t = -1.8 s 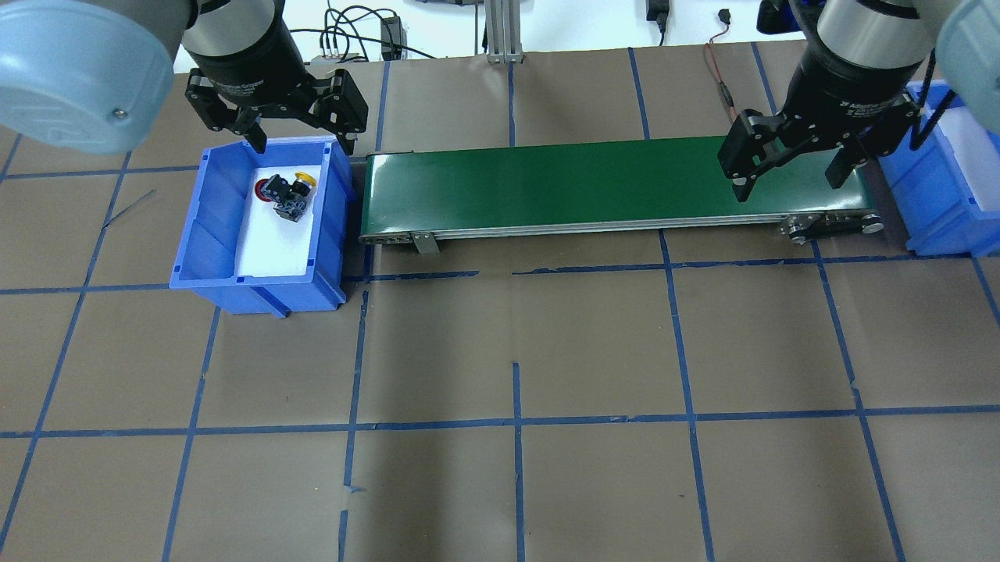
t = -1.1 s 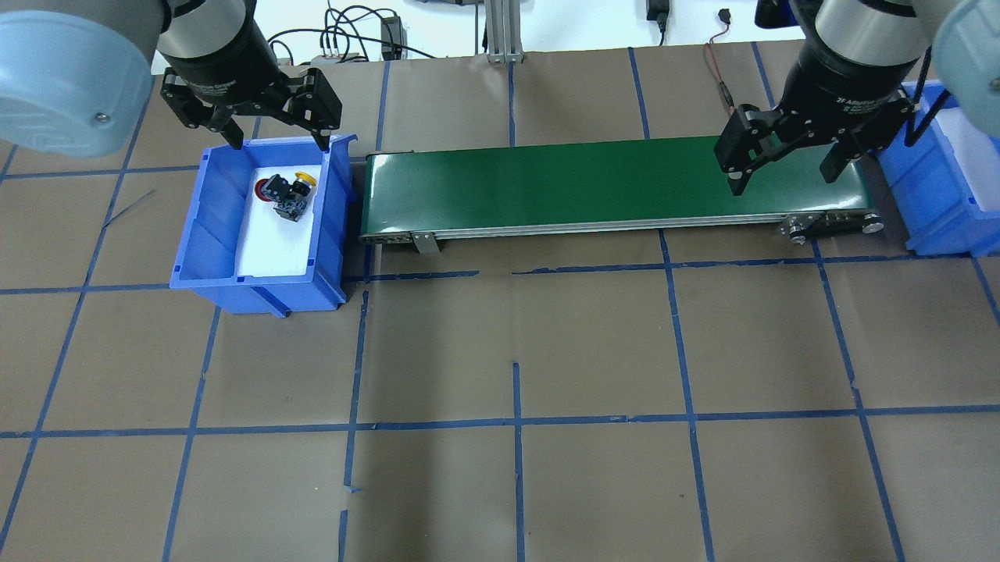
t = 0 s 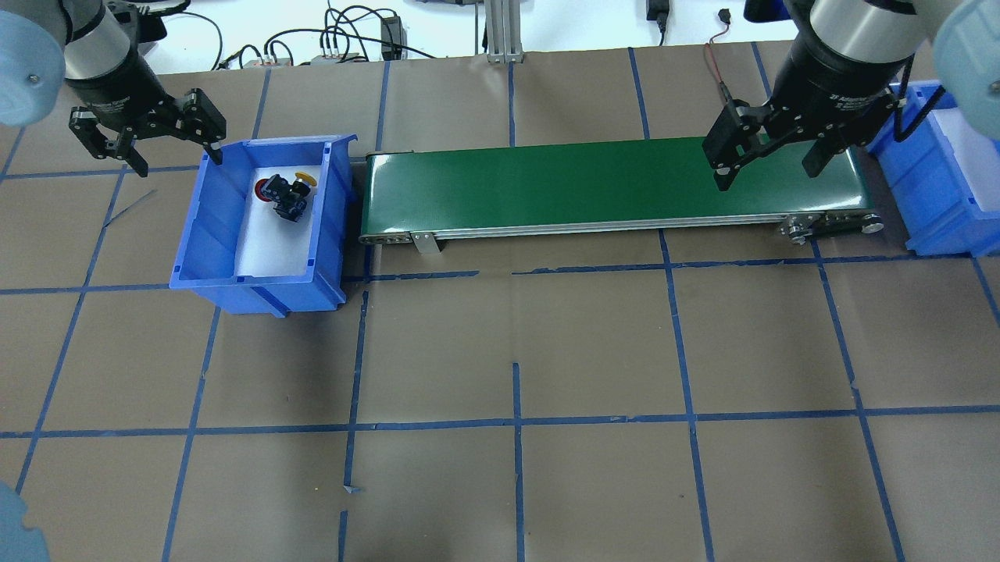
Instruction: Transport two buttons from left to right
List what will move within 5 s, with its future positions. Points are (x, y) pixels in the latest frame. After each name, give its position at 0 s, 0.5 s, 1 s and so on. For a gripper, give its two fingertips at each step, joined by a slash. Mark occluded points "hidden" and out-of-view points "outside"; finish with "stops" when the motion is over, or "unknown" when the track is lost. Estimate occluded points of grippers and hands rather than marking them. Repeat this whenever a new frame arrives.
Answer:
red-capped push button: (273, 189) (273, 189) (273, 189) (273, 189) (273, 189) (273, 189) (273, 189) (275, 188) (275, 175) (261, 154) (272, 123)
robot's left gripper: (149, 171)/(218, 160) (194, 153)/(255, 142) (225, 143)/(280, 132) (242, 169)/(295, 154) (249, 186)/(301, 167) (245, 194)/(298, 176) (247, 197)/(298, 179) (261, 193)/(293, 181) (266, 181)/(291, 172) (253, 160)/(279, 149) (240, 130)/(269, 119)

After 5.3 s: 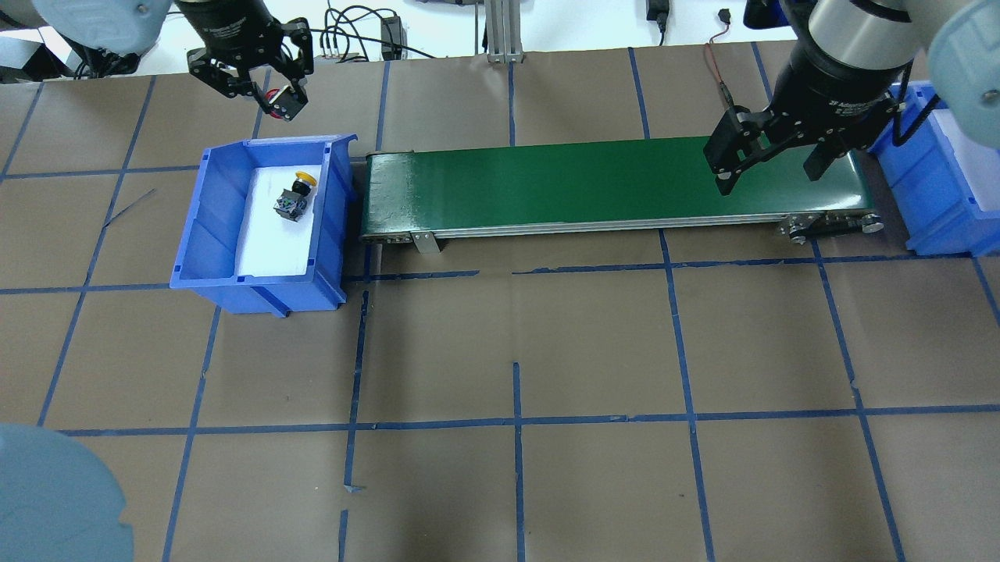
red-capped push button: (283, 103) (340, 119) (391, 144) (428, 157) (467, 183) (476, 183) (486, 183) (495, 183) (504, 183) (513, 181) (521, 181)
robot's left gripper: (270, 109)/(301, 99) (333, 125)/(362, 116) (383, 147)/(411, 139) (410, 156)/(440, 147) (375, 141)/(433, 125) (249, 109)/(311, 101) (227, 123)/(286, 120) (244, 141)/(298, 143) (259, 166)/(299, 168) (268, 184)/(304, 185) (275, 188)/(311, 188)
robot's right gripper: (723, 189)/(805, 177) (722, 194)/(803, 182) (723, 196)/(804, 183) (723, 196)/(804, 183) (723, 195)/(804, 183) (723, 196)/(803, 183) (722, 194)/(803, 181) (714, 191)/(793, 177) (658, 191)/(729, 170) (598, 198)/(660, 173) (563, 201)/(619, 176)

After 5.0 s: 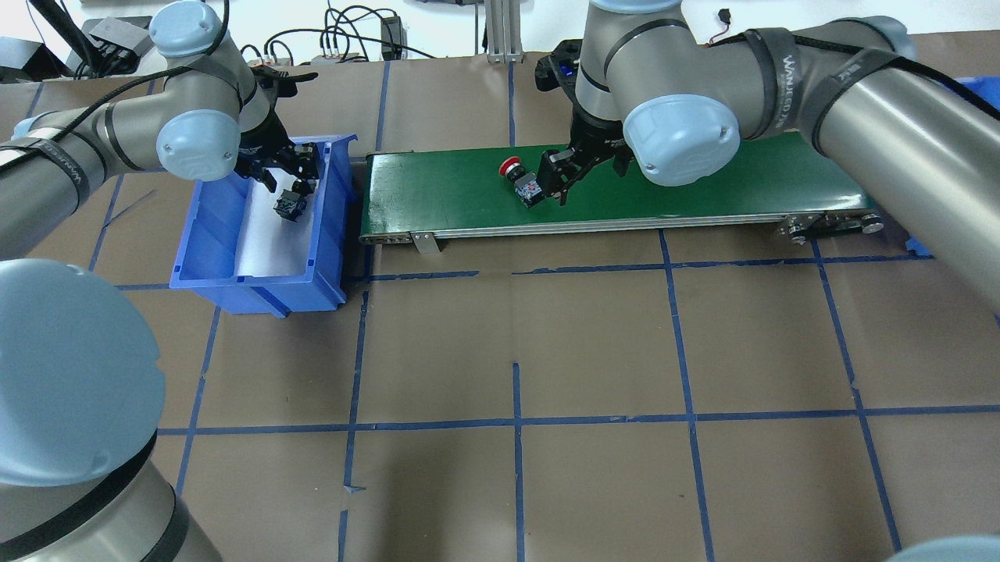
red-capped push button: (522, 181) (532, 181) (542, 181) (550, 181) (558, 180) (568, 180) (581, 174) (628, 147) (763, 110) (926, 115) hidden
yellow-capped push button: (294, 197) (294, 197) (292, 192) (286, 177) (265, 154) (271, 135) (316, 139) (367, 160) (392, 177) (407, 188) (416, 186)
robot's left gripper: (276, 188)/(311, 188) (279, 193)/(314, 193) (282, 193)/(310, 192) (276, 175)/(298, 174) (255, 151)/(279, 150) (247, 122)/(275, 120) (309, 138)/(336, 134) (356, 160)/(380, 157) (378, 169)/(404, 166) (349, 151)/(408, 145) (280, 124)/(349, 118)
robot's right gripper: (562, 201)/(617, 175) (534, 203)/(584, 177) (533, 211)/(581, 186) (536, 210)/(583, 186) (544, 206)/(589, 182) (551, 204)/(593, 181) (564, 201)/(586, 189) (610, 167)/(632, 157) (749, 117)/(776, 110) (914, 131)/(944, 127) outside

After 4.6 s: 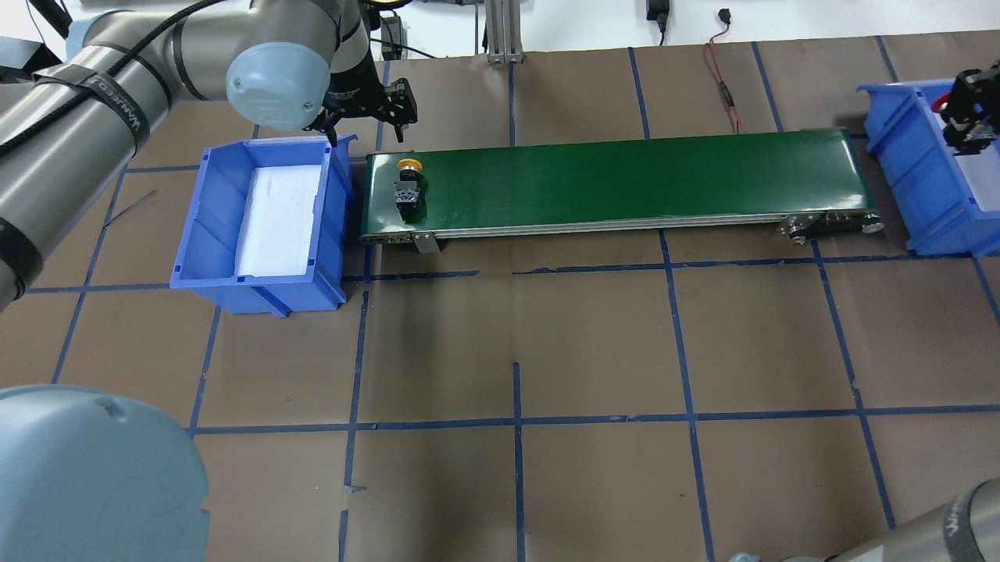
red-capped push button: (961, 123) hidden hidden hidden (996, 155) (988, 165) (980, 172) (980, 177) stops
yellow-capped push button: (408, 187) (418, 186) (425, 186) (433, 186) (441, 184) (449, 184) (458, 183) (466, 183) (474, 183) (482, 182) (490, 181)
robot's left gripper: (339, 142)/(399, 137) (256, 126)/(328, 119) (199, 127)/(278, 120) (199, 126)/(277, 119) (198, 132)/(276, 125) (196, 144)/(276, 137) (198, 166)/(278, 159) (197, 189)/(278, 181) (194, 181)/(275, 174) (198, 186)/(278, 179) (200, 187)/(280, 180)
robot's right gripper: (948, 140)/(978, 136) outside outside outside outside (991, 183)/outside (980, 189)/outside (980, 192)/outside (980, 192)/outside (982, 187)/outside outside

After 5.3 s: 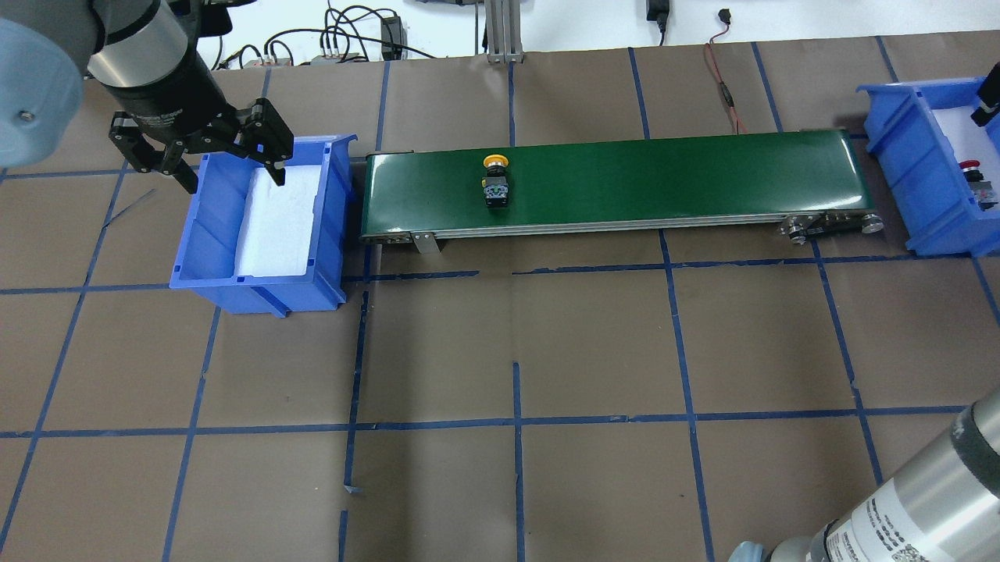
yellow-capped push button: (495, 181) (504, 180) (513, 180) (521, 180) (530, 180) (538, 179) (547, 178) (555, 178) (563, 178) (584, 170) (605, 161)
robot's right gripper: (981, 122)/outside (898, 87)/(936, 75) (766, 84)/(806, 76) (681, 111)/(723, 110) (615, 124)/(659, 127) (582, 143)/(625, 150) (549, 162)/(591, 170) (539, 176)/(581, 182) (546, 184)/(586, 189) (558, 188)/(589, 192) (578, 178)/(602, 180)

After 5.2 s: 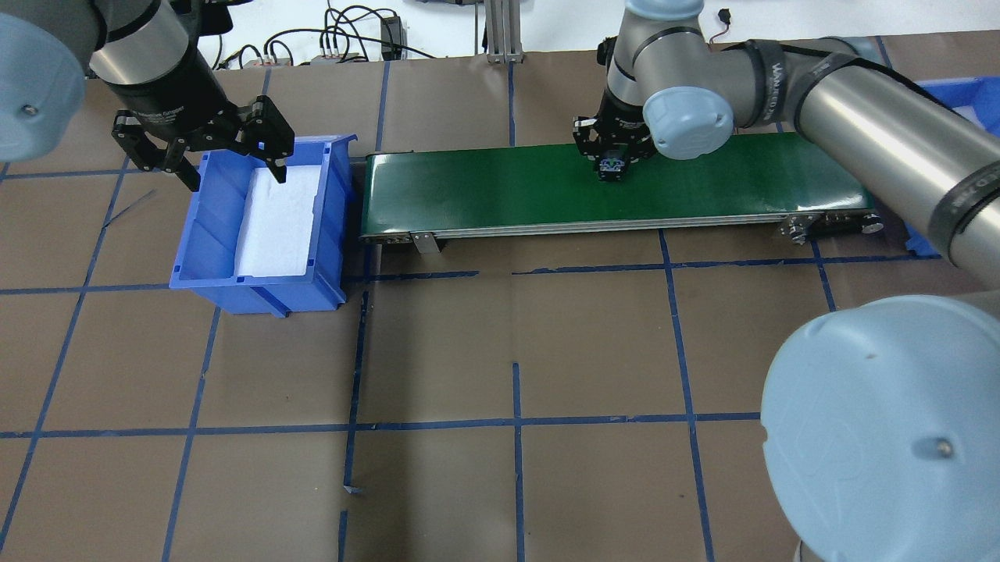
yellow-capped push button: (612, 158) (735, 132) (885, 125) (990, 125) (997, 122) (986, 124) (973, 126) (963, 128) stops
robot's left gripper: (203, 185)/(282, 177) (206, 186)/(284, 178) (210, 191)/(288, 184) (213, 196)/(290, 188) stops
robot's right gripper: (601, 167)/(625, 169) (721, 142)/(747, 141) (870, 141)/(899, 137) outside outside (985, 152)/outside (969, 148)/(993, 144) (952, 143)/(975, 139) (944, 145)/(967, 141) stops

